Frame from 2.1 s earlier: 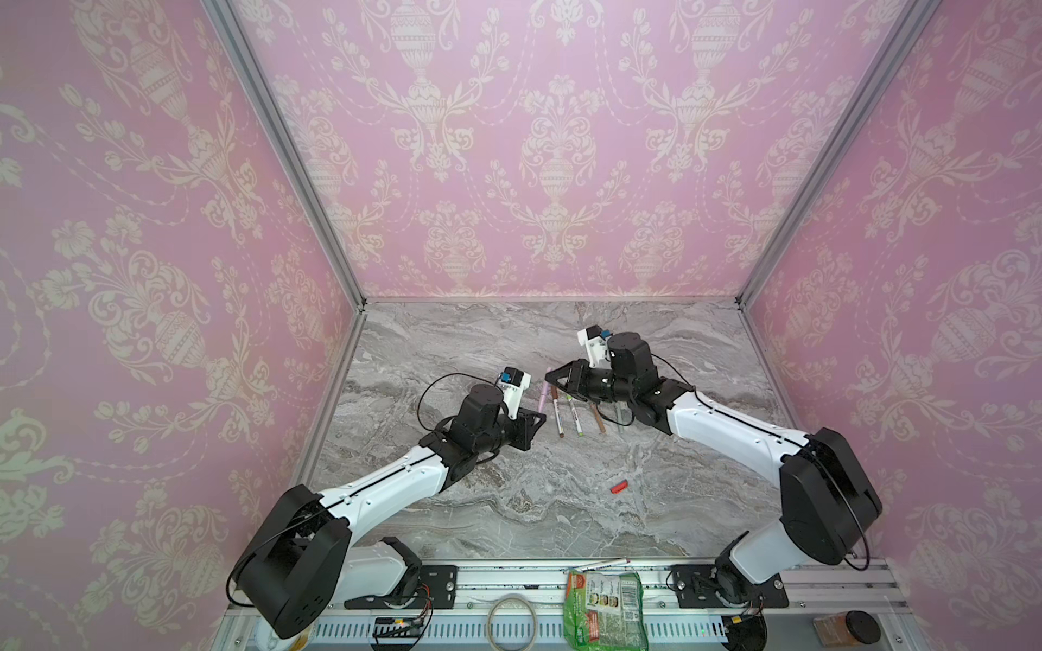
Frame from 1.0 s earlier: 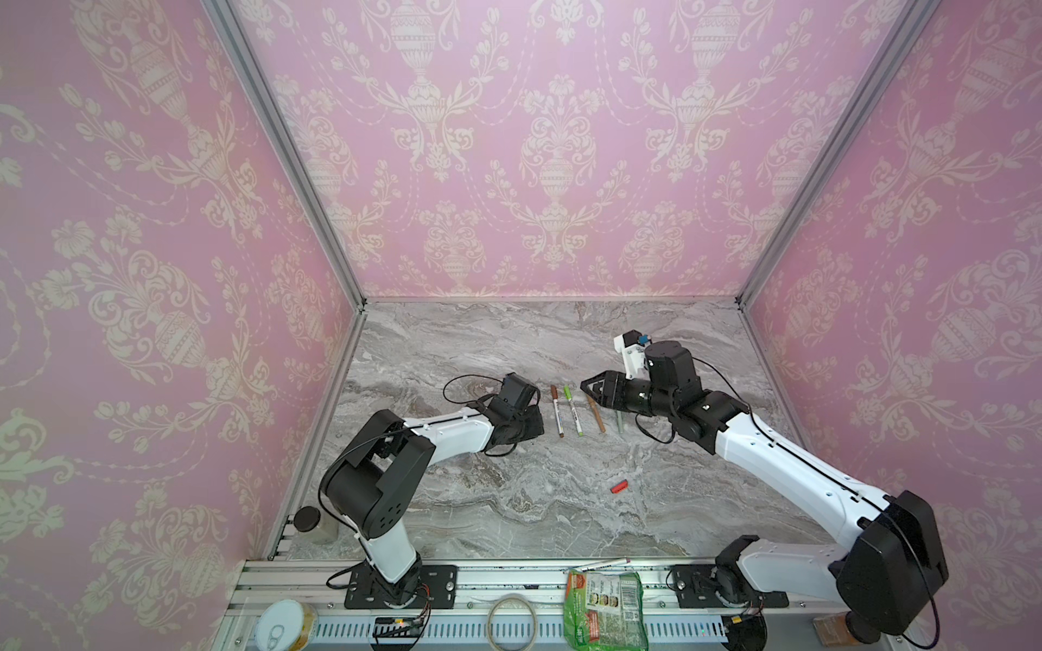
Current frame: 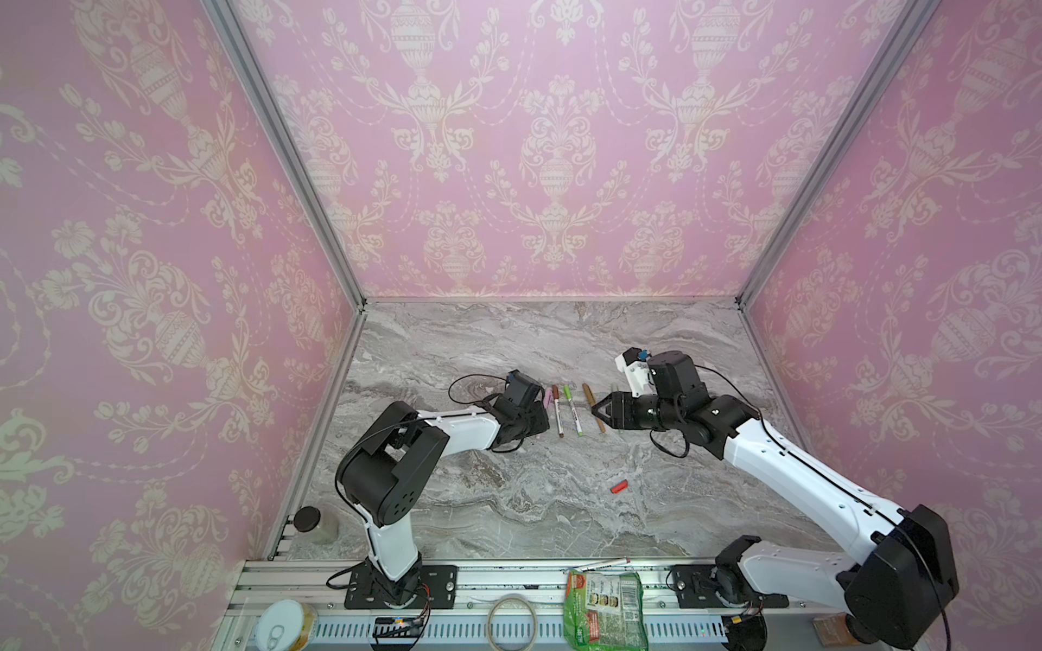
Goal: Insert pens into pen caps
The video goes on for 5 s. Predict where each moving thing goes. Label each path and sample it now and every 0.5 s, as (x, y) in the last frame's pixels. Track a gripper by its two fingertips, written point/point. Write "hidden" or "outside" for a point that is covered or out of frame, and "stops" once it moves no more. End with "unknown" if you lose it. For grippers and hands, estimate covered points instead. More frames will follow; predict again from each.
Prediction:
white marker pen: (601, 565) (601, 565) (601, 565) (601, 565) (601, 565) (601, 565) (601, 565) (590, 547) (581, 512) (578, 412) (571, 400)
robot's left gripper: (536, 422)/(545, 419) (503, 403)/(530, 400) (477, 408)/(509, 407) (466, 409)/(500, 408) (465, 410)/(499, 409) (464, 411)/(498, 409) (463, 411)/(497, 409) (461, 410)/(495, 408) (462, 409)/(497, 408) (483, 400)/(515, 407) (529, 403)/(548, 412)
robot's right gripper: (593, 410)/(605, 410) (589, 453)/(601, 444) (597, 498)/(597, 473) (619, 556)/(609, 528) (614, 567)/(603, 537) (613, 571)/(604, 546) (609, 563)/(604, 547) (604, 558)/(602, 552) (585, 513)/(585, 509) (580, 422)/(582, 420) (571, 405)/(572, 405)

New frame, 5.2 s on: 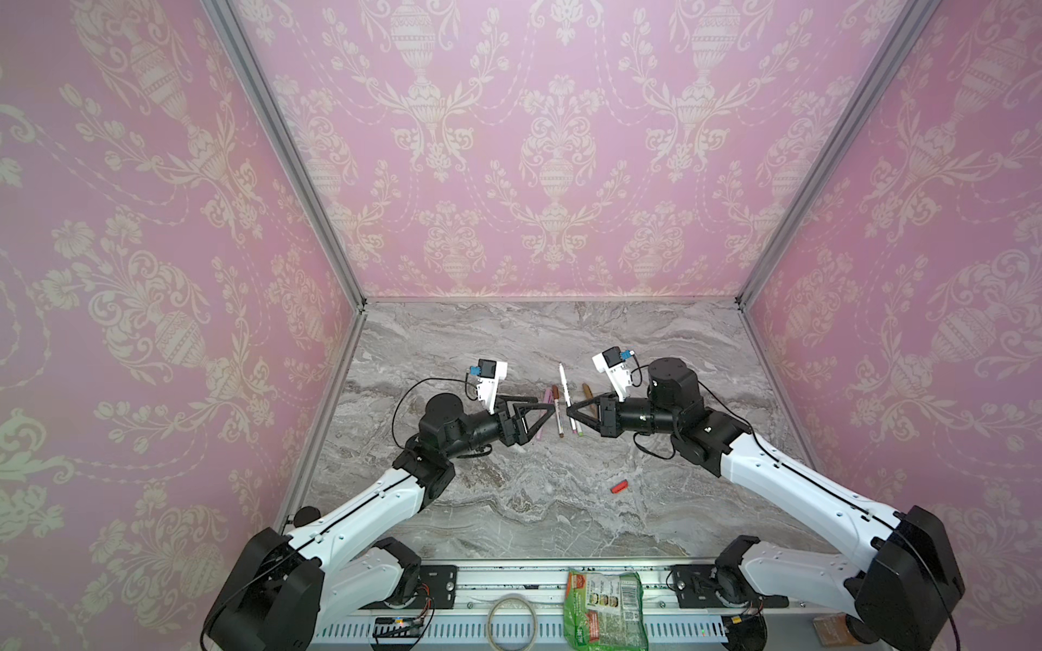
white marker pen: (568, 397) (561, 403) (560, 401) (558, 402) (552, 408) (543, 424) (546, 433) (546, 437) (545, 438) (545, 436) (550, 446)
red pen cap: (619, 487) (619, 487) (619, 487) (619, 487) (619, 487) (619, 487) (619, 487) (619, 488) (619, 490) (619, 487) (622, 449)
robot's left gripper: (537, 401)/(553, 408) (550, 394)/(560, 398) (559, 394)/(562, 395) (560, 393)/(562, 394) (551, 400)/(554, 401) (545, 422)/(547, 424) (548, 430)/(551, 432) (547, 430)/(550, 432) (547, 432)/(550, 434) (546, 431)/(549, 433) (552, 439)/(555, 441)
robot's right gripper: (567, 411)/(569, 410) (562, 417)/(564, 416) (561, 415)/(562, 414) (561, 411)/(564, 410) (586, 396)/(599, 395) (628, 457)/(646, 463) (623, 467)/(639, 476) (616, 482)/(627, 488) (618, 485)/(622, 487) (618, 480)/(623, 482) (622, 439)/(626, 441)

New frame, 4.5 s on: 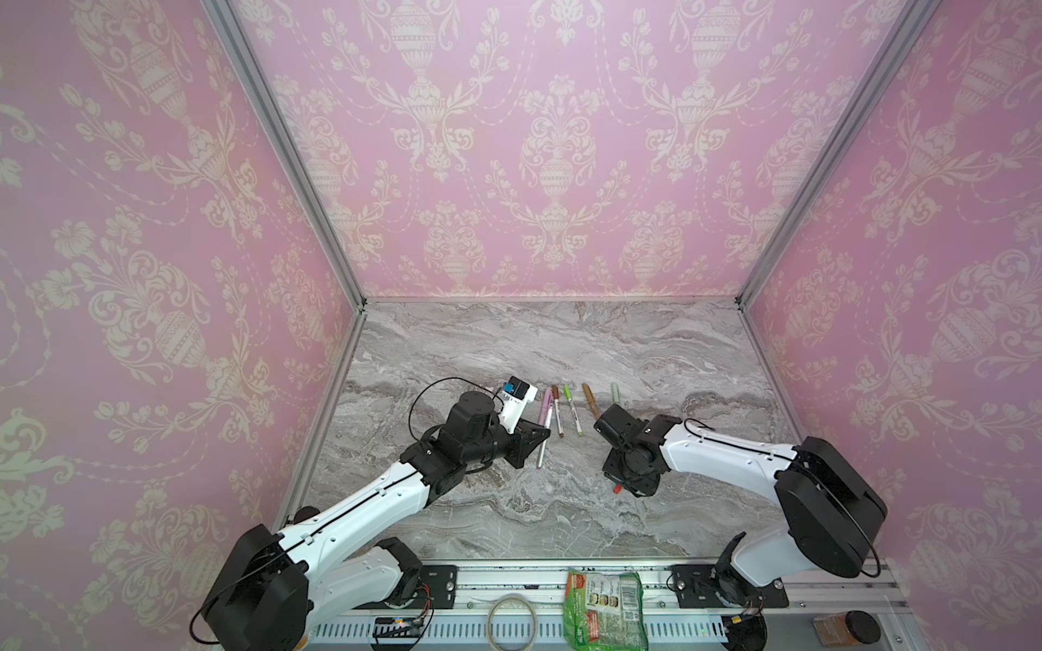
white marker pen: (545, 436) (550, 446) (563, 456) (570, 459) (573, 455) stops
red pen cap: (619, 487) (622, 449) (603, 421) (593, 413) stops
robot's left gripper: (546, 431)/(549, 433) (552, 439)/(555, 441) (569, 456)/(571, 458) (571, 455)/(574, 457) (577, 448)/(580, 450) stops
robot's right gripper: (618, 480)/(623, 482) (622, 439)/(626, 441) (606, 402)/(609, 404) (588, 409)/(591, 411) (585, 412)/(587, 414) (592, 404)/(594, 405) (588, 409)/(591, 410) (589, 411)/(591, 413) (593, 399)/(595, 400) (588, 406)/(590, 408) (588, 407)/(590, 408)

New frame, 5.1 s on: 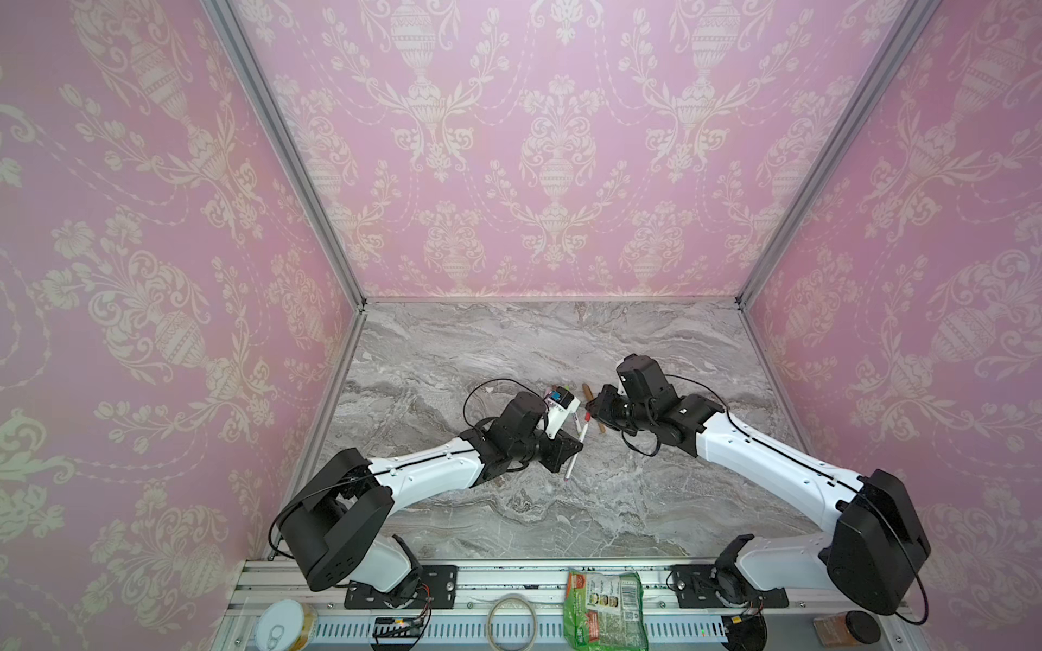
white marker pen: (576, 451) (573, 454) (573, 454) (573, 454) (573, 454) (573, 456) (575, 452) (575, 448) (566, 442) (557, 436) (548, 430)
red pen cap: (588, 415) (589, 413) (584, 420) (586, 418) (584, 418) (583, 422) (582, 422) (580, 421) (573, 418) (566, 414) (558, 410)
robot's left gripper: (578, 445)/(581, 447) (576, 448)/(579, 450) (576, 448)/(579, 450) (576, 448)/(579, 450) (576, 448)/(579, 449) (575, 450)/(578, 451) (575, 446)/(578, 448) (577, 440)/(580, 442) (569, 429)/(572, 431) (556, 426)/(559, 427) (554, 422)/(557, 424)
robot's right gripper: (588, 406)/(591, 408) (590, 403)/(592, 405) (587, 412)/(590, 413) (588, 409)/(591, 411) (585, 410)/(587, 412) (584, 413)/(586, 414) (583, 414)/(586, 415) (582, 410)/(585, 411) (574, 410)/(576, 411) (561, 411)/(563, 412) (560, 406)/(562, 407)

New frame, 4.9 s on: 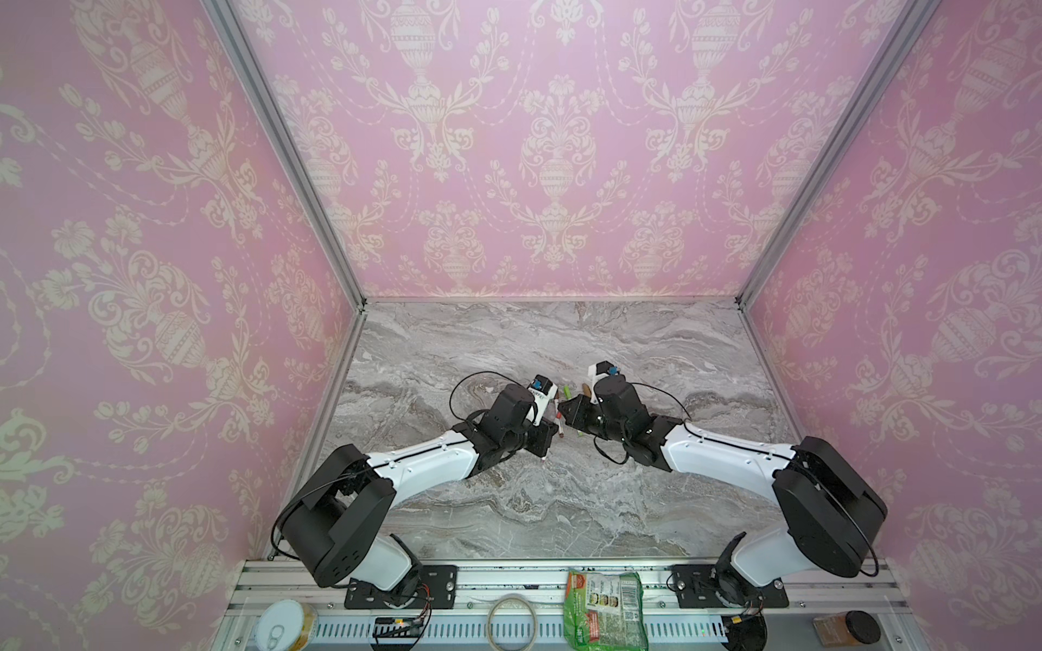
white marker pen: (550, 431) (541, 425) (531, 418) stops
red pen cap: (560, 412) (548, 404) (536, 395) (524, 387) (527, 393) stops
robot's left gripper: (554, 424)/(557, 426) (556, 406)/(559, 407) (536, 406)/(539, 407) (519, 407)/(523, 407) (521, 410)/(525, 410) (517, 408)/(530, 407) (452, 357)/(492, 354) (383, 402)/(426, 391) (401, 393)/(441, 391) stops
robot's right gripper: (559, 409)/(561, 410) (575, 366)/(585, 371) (602, 358)/(617, 365) (616, 387)/(635, 393) (621, 391)/(640, 396) (626, 389)/(646, 394) (678, 382)/(702, 390) (705, 422)/(732, 431) (685, 396)/(712, 401) (672, 380)/(705, 383) (663, 382)/(701, 384)

